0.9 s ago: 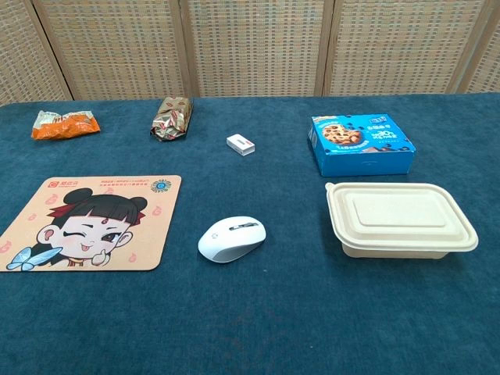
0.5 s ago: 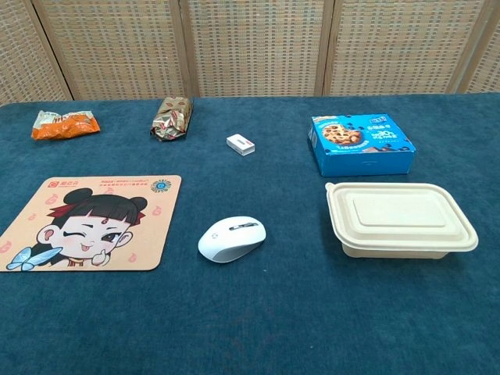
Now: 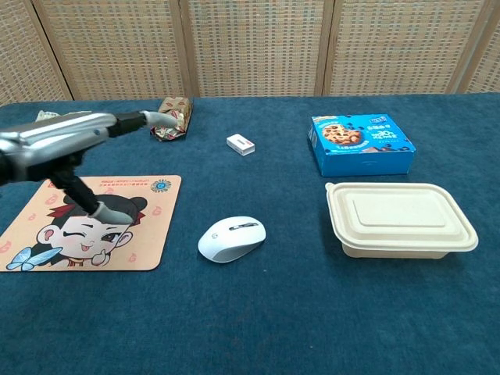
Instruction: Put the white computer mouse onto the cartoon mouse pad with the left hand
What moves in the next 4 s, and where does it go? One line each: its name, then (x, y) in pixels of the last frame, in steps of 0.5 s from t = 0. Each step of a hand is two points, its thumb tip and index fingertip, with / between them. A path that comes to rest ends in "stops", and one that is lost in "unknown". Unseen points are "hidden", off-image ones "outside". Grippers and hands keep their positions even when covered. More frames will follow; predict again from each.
white computer mouse: (232, 239) (232, 239) (230, 230) (230, 224) (231, 225) (188, 196) (113, 191) (96, 205) (93, 217)
left robot hand: (130, 220)/(176, 123) (232, 253)/(268, 166) (235, 246)/(264, 166) (234, 247)/(256, 179) (241, 246)/(250, 199) (205, 209)/(200, 173) (135, 198)/(122, 170) (118, 211)/(104, 185) (113, 220)/(101, 191)

